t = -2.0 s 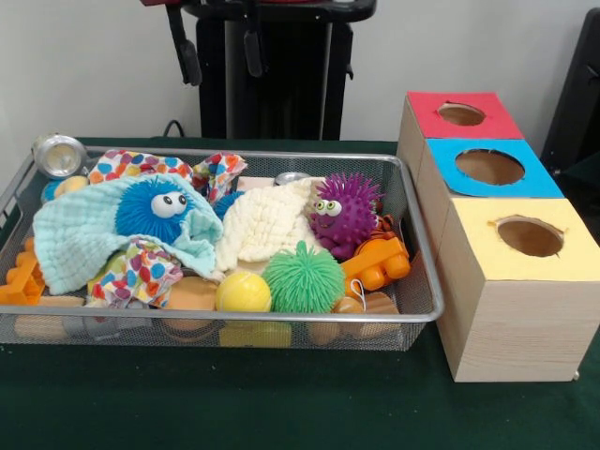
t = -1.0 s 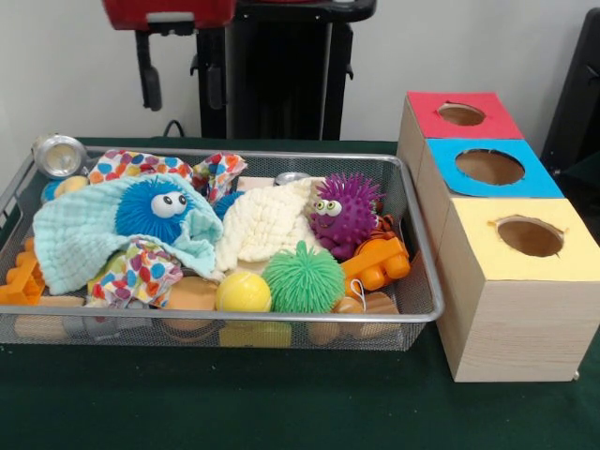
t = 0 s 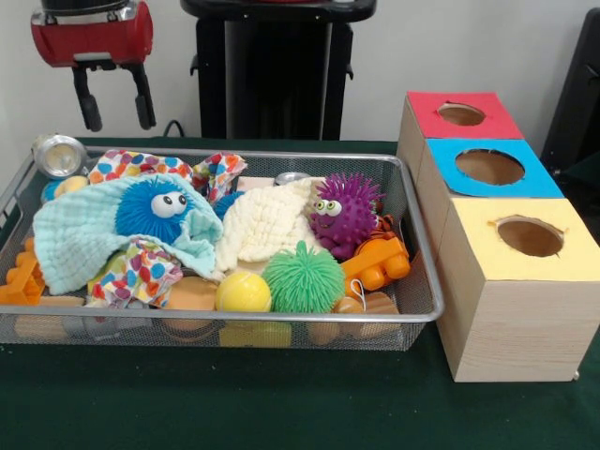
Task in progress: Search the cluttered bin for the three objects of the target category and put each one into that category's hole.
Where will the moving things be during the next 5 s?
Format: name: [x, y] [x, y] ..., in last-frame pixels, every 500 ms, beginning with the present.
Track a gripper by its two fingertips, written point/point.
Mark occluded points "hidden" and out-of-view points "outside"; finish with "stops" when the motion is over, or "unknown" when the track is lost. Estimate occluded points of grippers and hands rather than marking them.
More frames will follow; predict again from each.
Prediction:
gripper: [136, 129]/[96, 132] [149, 115]/[111, 117] [161, 93]/[126, 98] [154, 88]/[120, 94] [145, 93]/[113, 100] [147, 98]/[116, 106] [120, 94]/[88, 102] [48, 94]/[12, 97] [14, 103]/outside [17, 115]/outside [18, 129]/outside

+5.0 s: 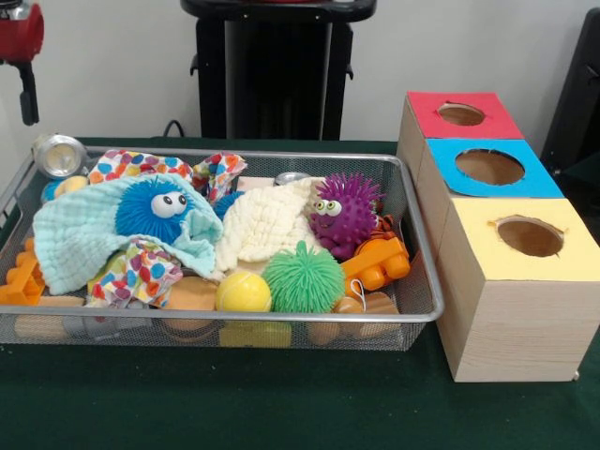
gripper: [16, 125]/outside [32, 136]/outside [67, 137]/[26, 137] [81, 139]/[41, 139] [95, 143]/[56, 145] [106, 139]/[68, 141] [105, 133]/[69, 135] [100, 128]/[66, 130] [97, 129]/[63, 132] [102, 133]/[69, 137] [124, 150]/[92, 155]

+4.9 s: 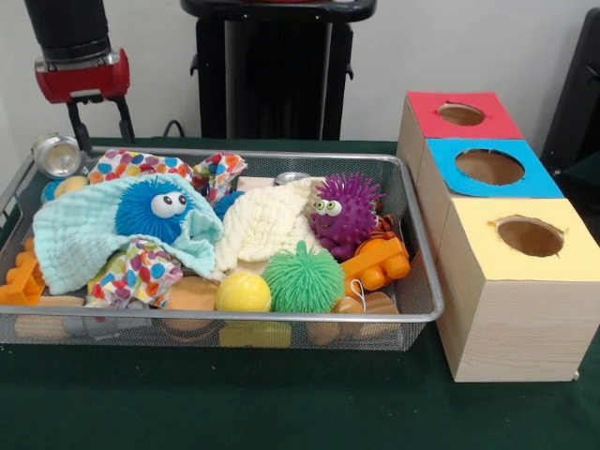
crushed silver can: [59, 156] [59, 156] [59, 156] [59, 156] [59, 156] [59, 156] [60, 157] [59, 157] [62, 157] [68, 155] [73, 155]
gripper: [120, 146]/[87, 151] [132, 156]/[100, 162] [118, 150]/[86, 154] [85, 128]/[51, 131] [71, 124]/[36, 125] [58, 120]/[24, 122] [68, 130]/[36, 132] [72, 144]/[40, 147] [70, 154]/[37, 156] [65, 160]/[49, 162] [63, 164]/[63, 164]

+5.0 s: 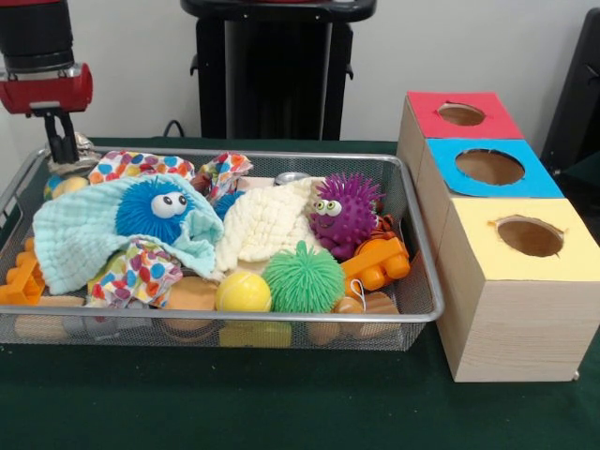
gripper: [63, 164]/[63, 164] [60, 163]/[60, 163] [34, 148]/[34, 148] [42, 142]/[6, 142] [41, 141]/[6, 141] [40, 135]/[4, 134] [52, 119]/[16, 117] [57, 116]/[22, 113] [65, 114]/[34, 109] [86, 122]/[58, 117] [114, 147]/[86, 141]

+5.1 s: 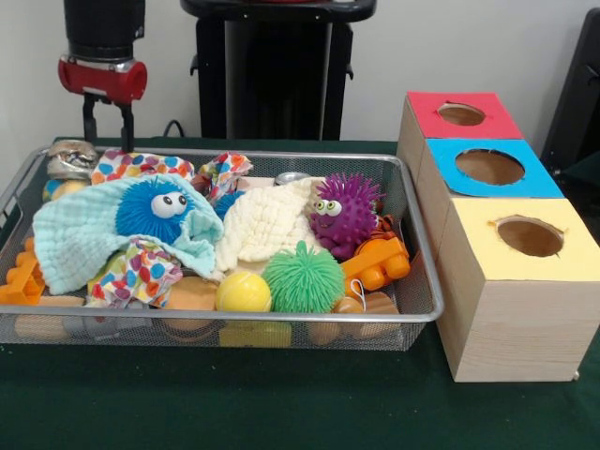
gripper: [119, 151]/[92, 145] [132, 158]/[106, 152] [125, 151]/[100, 145] [125, 125]/[99, 118] [125, 121]/[100, 115] [128, 121]/[105, 115] [120, 121]/[97, 115] [110, 117]/[87, 111] [115, 116]/[92, 111] [119, 115]/[96, 110] [124, 114]/[101, 110]

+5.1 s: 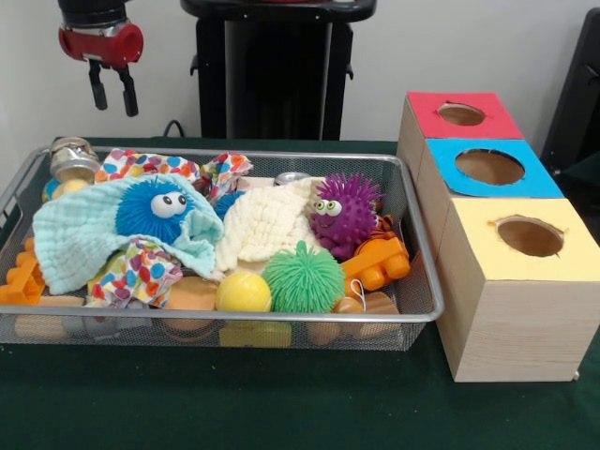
gripper: [125, 114]/[101, 109] [121, 113]/[98, 109] [96, 115]/[74, 110] [59, 123]/[37, 117] [45, 124]/[22, 117] [47, 120]/[22, 114] [42, 114]/[16, 107] [38, 111]/[12, 104] [33, 100]/[6, 93] [46, 102]/[18, 94] [61, 106]/[33, 98]

